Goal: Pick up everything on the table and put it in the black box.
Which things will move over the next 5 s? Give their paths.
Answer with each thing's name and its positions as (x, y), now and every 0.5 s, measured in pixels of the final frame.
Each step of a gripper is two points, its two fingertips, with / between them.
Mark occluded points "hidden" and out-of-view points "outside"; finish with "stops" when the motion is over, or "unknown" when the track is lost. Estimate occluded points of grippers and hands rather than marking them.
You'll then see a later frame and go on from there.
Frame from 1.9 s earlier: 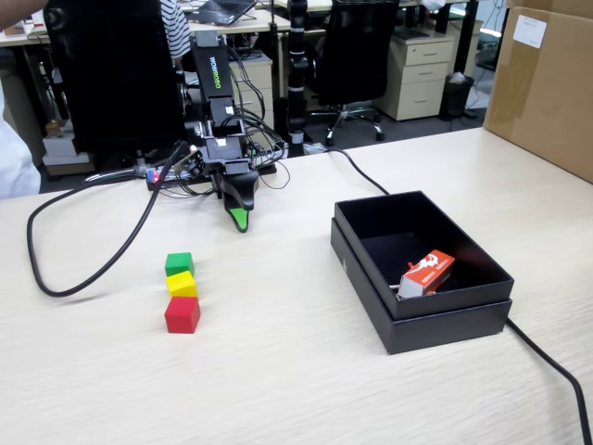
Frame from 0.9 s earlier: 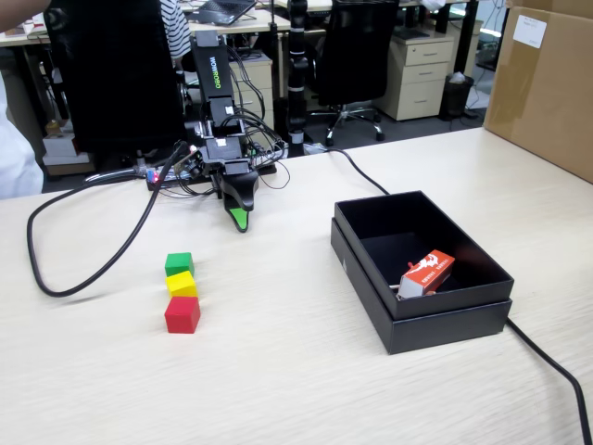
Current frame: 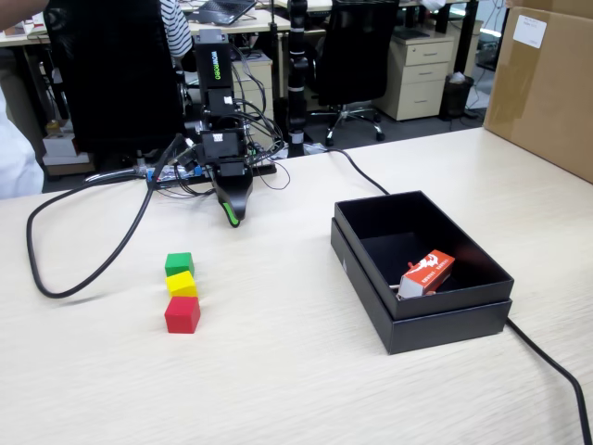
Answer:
green cube: (180, 265) (180, 265) (180, 265) (180, 264) (189, 254) (220, 216) (288, 187) (367, 184) (381, 200) (382, 216) (380, 232)
black robot gripper: (235, 225)/(240, 219) (208, 206)/(201, 205) (179, 231)/(162, 243) (180, 248)/(164, 268) (187, 248)/(175, 266) (217, 214)/(211, 228) (280, 192)/(287, 197) (352, 194)/(375, 192) (367, 205)/(389, 210) (364, 198)/(388, 199) (356, 188)/(383, 181)

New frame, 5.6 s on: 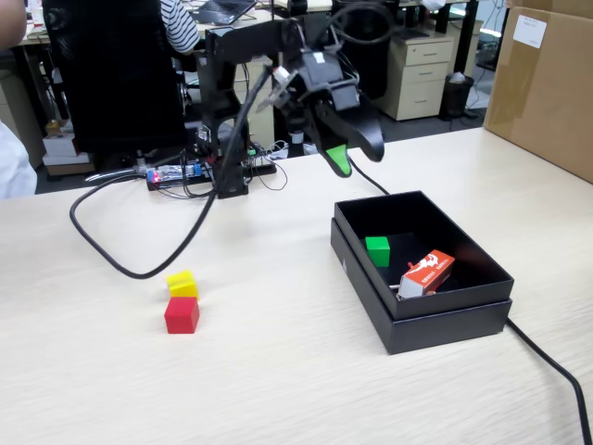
yellow cube: (183, 286) (183, 286) (183, 286) (183, 286) (183, 286) (182, 283) (180, 279) (198, 246) (375, 170) (381, 217) (395, 235)
black robot gripper: (347, 175)/(377, 159) (227, 216)/(237, 222) (199, 245)/(202, 267) (186, 267)/(184, 288) (185, 273)/(182, 293) (184, 274)/(181, 292) (182, 270)/(178, 288) (200, 239)/(199, 254) (363, 172)/(386, 169) (372, 210)/(392, 219) (371, 216)/(402, 215)

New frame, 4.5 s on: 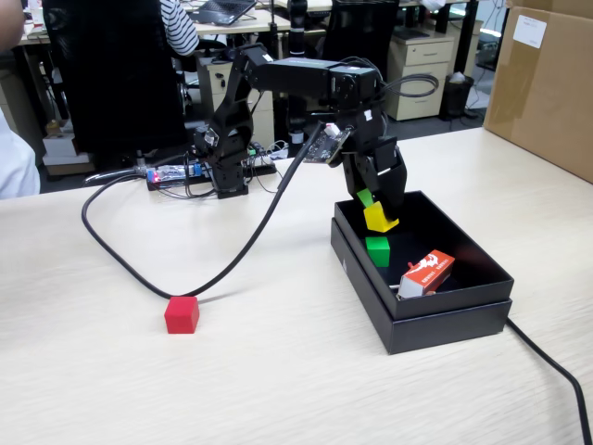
yellow cube: (381, 217) (395, 235) (420, 247) (420, 247) (420, 247) (420, 247) (420, 247) (420, 247) (420, 247) stops
red cube: (183, 315) (183, 315) (183, 315) (183, 315) (183, 315) (183, 315) (200, 294) (280, 240) (391, 203) (400, 238) (398, 248)
black robot gripper: (372, 210)/(392, 219) (371, 216)/(402, 215) (332, 210)/(360, 205) (210, 230)/(204, 232) (183, 271)/(167, 291) (183, 295)/(169, 323) (201, 286)/(192, 315) (276, 236)/(283, 257) (379, 202)/(404, 208) (380, 219)/(410, 208) (349, 172)/(382, 153)

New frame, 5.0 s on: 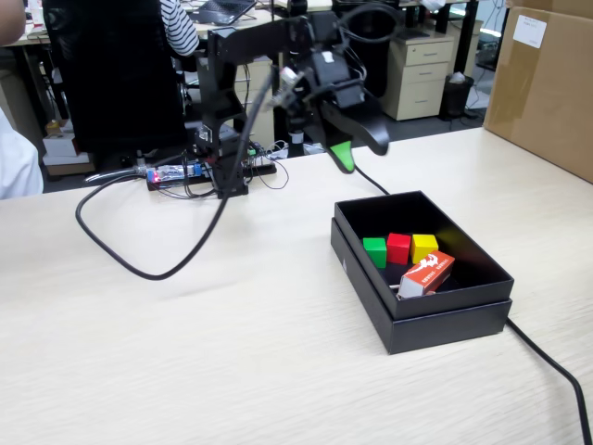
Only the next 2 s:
black robot gripper: (349, 172)/(382, 153) (252, 194)/(262, 187) (246, 209)/(250, 202) (249, 229)/(253, 208) (249, 231)/(257, 204)

